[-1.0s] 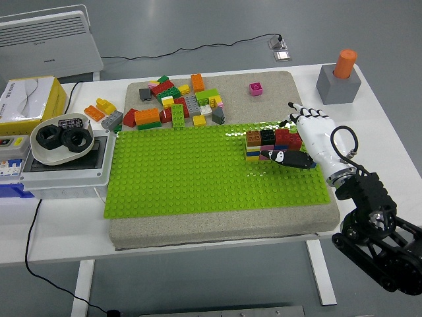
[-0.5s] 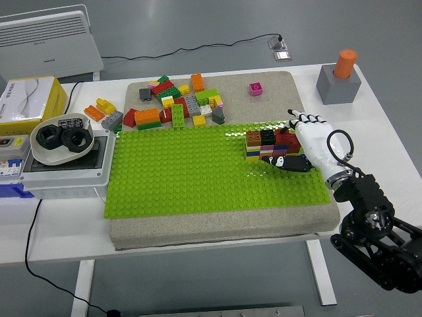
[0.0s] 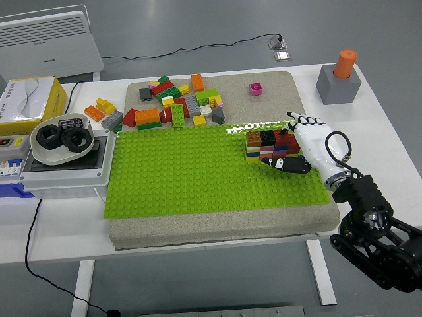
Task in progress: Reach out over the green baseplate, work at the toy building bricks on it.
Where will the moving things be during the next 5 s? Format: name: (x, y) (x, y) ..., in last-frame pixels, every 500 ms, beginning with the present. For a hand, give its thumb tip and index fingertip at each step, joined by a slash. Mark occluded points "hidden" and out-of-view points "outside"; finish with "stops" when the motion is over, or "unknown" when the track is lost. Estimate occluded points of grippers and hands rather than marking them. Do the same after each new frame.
white and black five-fingered robot hand: (262, 160)/(280, 133) (260, 162)/(279, 135) (261, 162)/(280, 135) (261, 159)/(280, 133) (265, 147)/(282, 118) (305, 133)/(320, 114) (316, 138)/(330, 125) (316, 151)/(325, 135) (314, 163)/(313, 142) (311, 168)/(305, 146) (315, 166)/(307, 144)

